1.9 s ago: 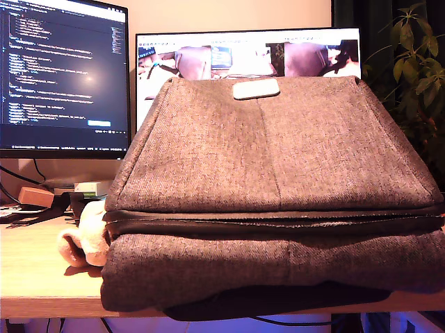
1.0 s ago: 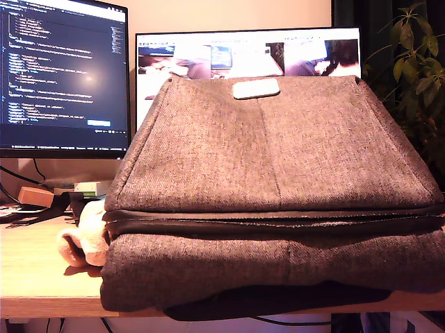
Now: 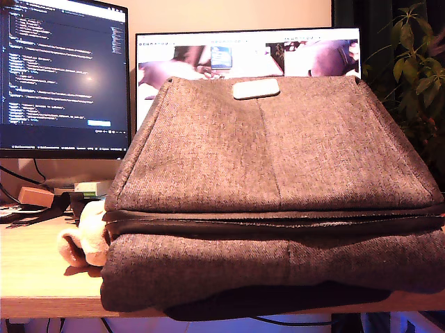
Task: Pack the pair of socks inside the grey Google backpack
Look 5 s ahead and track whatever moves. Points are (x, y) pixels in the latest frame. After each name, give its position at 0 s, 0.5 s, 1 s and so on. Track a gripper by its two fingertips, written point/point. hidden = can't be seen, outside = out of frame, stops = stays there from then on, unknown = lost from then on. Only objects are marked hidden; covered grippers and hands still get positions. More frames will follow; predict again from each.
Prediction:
grey backpack: (273, 200) (273, 200) (273, 200) (273, 203) (274, 207) (280, 197) (290, 179) (292, 172) (291, 170) (288, 174) (278, 175)
pair of beige socks: (88, 236) (88, 236) (88, 236) (88, 237) (88, 238) (92, 238) (100, 238) (105, 237) (108, 237) stops
left gripper: outside outside (207, 14)/(178, 32) (209, 53)/(172, 66) (211, 102)/(165, 109) (215, 91)/(174, 92) (221, 39)/(192, 34) (218, 29)/(194, 22) (215, 28)/(190, 22) (212, 28)/(176, 26) (179, 21)/(133, 13)
right gripper: outside outside (416, 59)/(413, 53) (415, 60)/(412, 53) (414, 61)/(411, 53) (406, 67)/(402, 58) (393, 76)/(389, 66) (341, 112)/(341, 85) (323, 128)/(327, 95) (329, 130)/(331, 105) (331, 127)/(333, 109)

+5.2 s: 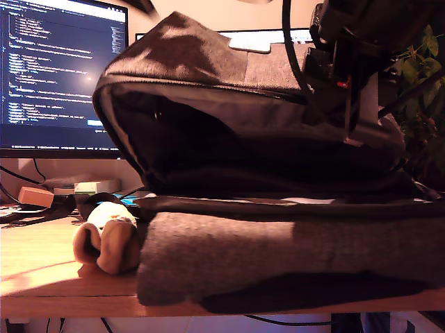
grey backpack: (273, 173) (261, 166) (255, 161) (253, 156) (255, 151) (258, 146) (258, 144) (257, 144) (256, 142) (254, 141) (253, 139)
pair of beige socks: (110, 238) (103, 238) (91, 242) (82, 245) (78, 245) (73, 244) (72, 244) (69, 242) (61, 237) (53, 232) (61, 187)
left gripper: (157, 17)/(108, 3) (54, 15)/(1, 12) (62, 75)/(21, 79) (73, 119)/(38, 129) (87, 137)/(50, 152) (102, 156)/(63, 175) (113, 183)/(72, 204) (115, 204)/(75, 222) (106, 207)/(71, 219) (97, 211)/(68, 216) outside
right gripper: (330, 125)/(332, 108) (321, 101)/(325, 85) (303, 76)/(307, 63) (294, 57)/(299, 45) (301, 45)/(305, 34) (308, 33)/(312, 22) (309, 29)/(313, 18) (306, 30)/(310, 19) (304, 28)/(308, 17) (302, 26)/(305, 15) outside

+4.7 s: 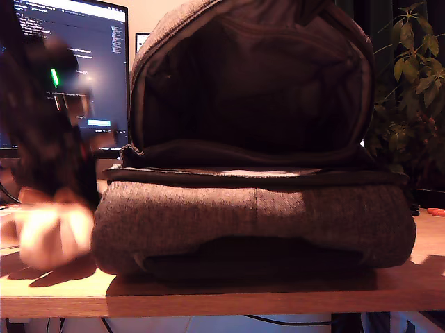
grey backpack: (254, 140) (252, 138) (250, 135) (249, 131) (249, 123) (250, 122) (249, 119) (244, 115) (234, 117) (234, 119) (235, 121)
pair of beige socks: (50, 230) (68, 158) (86, 87) (103, 26) (136, 21) (181, 21) (191, 14) hidden (219, 21) (212, 25) (204, 28)

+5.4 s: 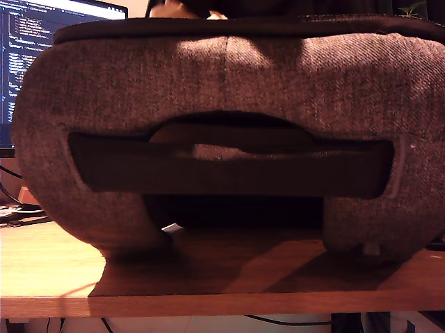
grey backpack: (235, 122) (234, 120) (234, 118) (233, 116) (230, 116) (228, 115) (227, 117) (227, 127) (224, 149) (221, 168) (220, 182)
pair of beige socks: (198, 31) (206, 31) (214, 31) (219, 31) hidden hidden hidden hidden hidden hidden hidden
left gripper: (226, 45)/(207, 49) (223, 41)/(205, 44) (221, 36)/(203, 40) (219, 33)/(202, 37) outside outside outside outside outside outside outside
right gripper: outside outside outside outside outside outside outside outside (260, 40)/(266, 31) (261, 71)/(270, 60) (263, 123)/(277, 110)

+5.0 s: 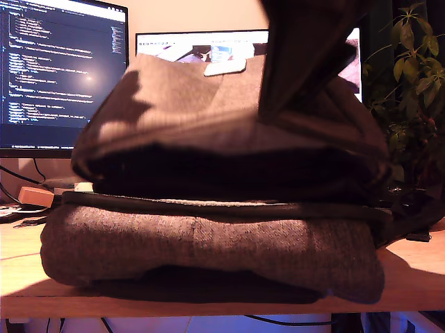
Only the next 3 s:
grey backpack: (220, 182) (220, 190) stops
right gripper: (263, 123)/(277, 110) (286, 43)/(310, 53) outside (403, 24)/(419, 19) outside outside outside

